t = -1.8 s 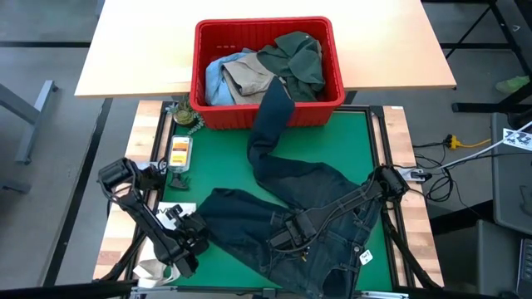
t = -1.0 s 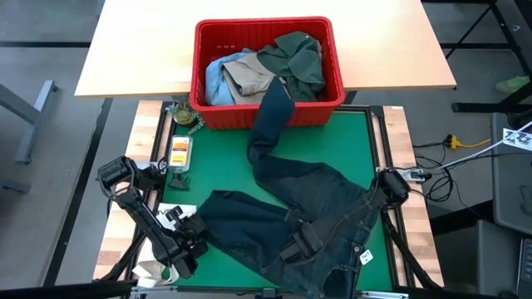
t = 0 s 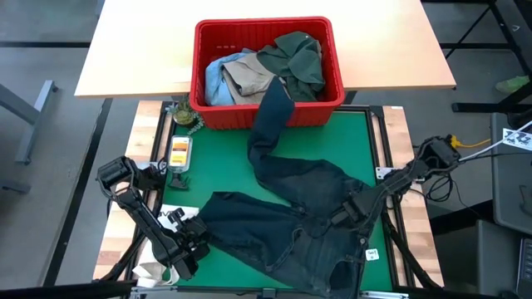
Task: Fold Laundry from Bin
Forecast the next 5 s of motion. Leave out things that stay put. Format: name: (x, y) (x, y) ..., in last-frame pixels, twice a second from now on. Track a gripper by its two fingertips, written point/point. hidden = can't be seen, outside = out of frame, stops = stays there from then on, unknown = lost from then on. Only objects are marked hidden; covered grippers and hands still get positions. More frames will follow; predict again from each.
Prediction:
dark blue jeans: (293, 213) (293, 202) stops
right gripper: (331, 217)/(329, 213) (326, 190)/(325, 186) (332, 186)/(330, 172) (322, 218)/(314, 203) (308, 236)/(299, 220) (298, 245)/(290, 230) (291, 251)/(283, 235) (285, 255)/(278, 243) (283, 256)/(279, 250) (289, 254)/(287, 250) (297, 254)/(294, 249)

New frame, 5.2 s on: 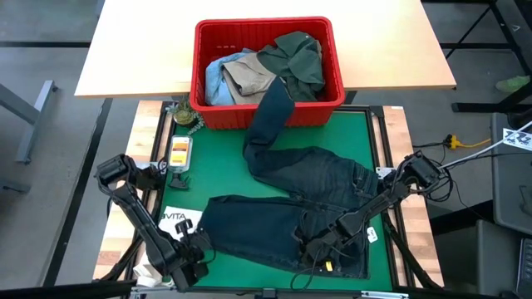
left gripper: (200, 244)/(197, 247) (213, 230)/(207, 237) (225, 216)/(216, 227) (238, 202)/(226, 218) (234, 198)/(223, 216) (231, 198)/(220, 216) (227, 200)/(219, 216) (224, 204)/(219, 210) (215, 203)/(212, 207) (211, 199)/(208, 203) (212, 199)/(207, 206)
right gripper: (300, 253)/(298, 249) (301, 253)/(299, 249) (302, 253)/(300, 249) (303, 253)/(301, 249) (303, 253)/(301, 249) (303, 254)/(300, 246) (304, 252)/(299, 240) (306, 243)/(299, 228) (309, 231)/(301, 216) stops

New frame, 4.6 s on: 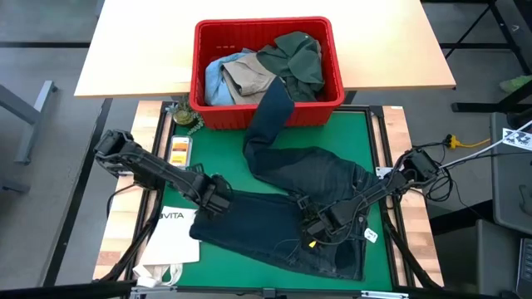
left gripper: (210, 198)/(207, 202) (213, 199)/(206, 208) (214, 207)/(204, 220) (214, 224)/(198, 238) (212, 227)/(196, 240) (208, 230)/(196, 240) (205, 234)/(196, 241) (201, 237)/(196, 241) (204, 233)/(196, 240) (208, 227)/(196, 238) (212, 219)/(198, 234)
right gripper: (308, 228)/(301, 213) (308, 228)/(301, 213) (308, 228)/(301, 213) (305, 229)/(298, 214) (290, 232)/(284, 216) (286, 233)/(281, 217) (286, 233)/(280, 217) (285, 233)/(279, 218) (283, 234)/(278, 218) (281, 234)/(275, 218) (277, 236)/(271, 220)

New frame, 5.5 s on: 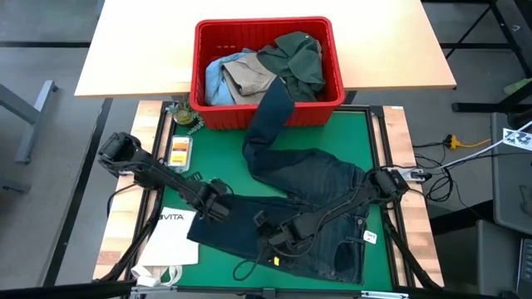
left gripper: (217, 203)/(205, 218) (217, 194)/(206, 211) (217, 189)/(207, 206) (213, 200)/(205, 213) (209, 211)/(204, 219) (206, 220)/(202, 224) (207, 222)/(203, 226) (208, 225)/(204, 229) (207, 229)/(203, 232) (200, 227)/(196, 230) (204, 225)/(201, 228)
right gripper: (265, 243)/(259, 228) (263, 245)/(258, 230) (263, 245)/(258, 230) (272, 243)/(266, 228) (281, 242)/(275, 227) (292, 238)/(285, 223) (307, 228)/(300, 214) (321, 220)/(314, 205) stops

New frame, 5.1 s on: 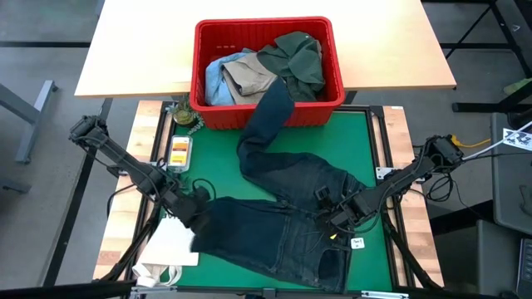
dark blue jeans: (283, 208) (288, 207) (291, 207) (293, 207) (294, 207) stops
left gripper: (205, 224)/(202, 228) (239, 226)/(237, 229) (274, 234)/(272, 238) (289, 242)/(286, 245) (294, 244)/(292, 247) (294, 246)/(292, 249) (300, 246)/(298, 250) (313, 248)/(310, 251) (327, 248)/(325, 252) (327, 242)/(324, 249) (327, 236)/(323, 245)

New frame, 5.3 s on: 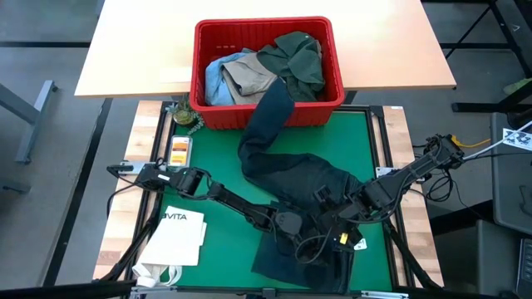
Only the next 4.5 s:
left gripper: (327, 233)/(322, 243) (322, 233)/(315, 245) (318, 233)/(307, 248) (293, 236)/(284, 252) (286, 239)/(277, 256) (285, 239)/(276, 257) (284, 239)/(276, 257) (283, 239)/(275, 257) (282, 245)/(273, 262) (274, 257)/(263, 273)
right gripper: (321, 223)/(315, 208) (326, 232)/(320, 217) (332, 240)/(325, 225) (329, 240)/(322, 225) (327, 243)/(321, 228) (329, 243)/(322, 228) (334, 238)/(328, 223) (339, 234)/(333, 219) (339, 234)/(332, 219) (327, 240)/(321, 225)

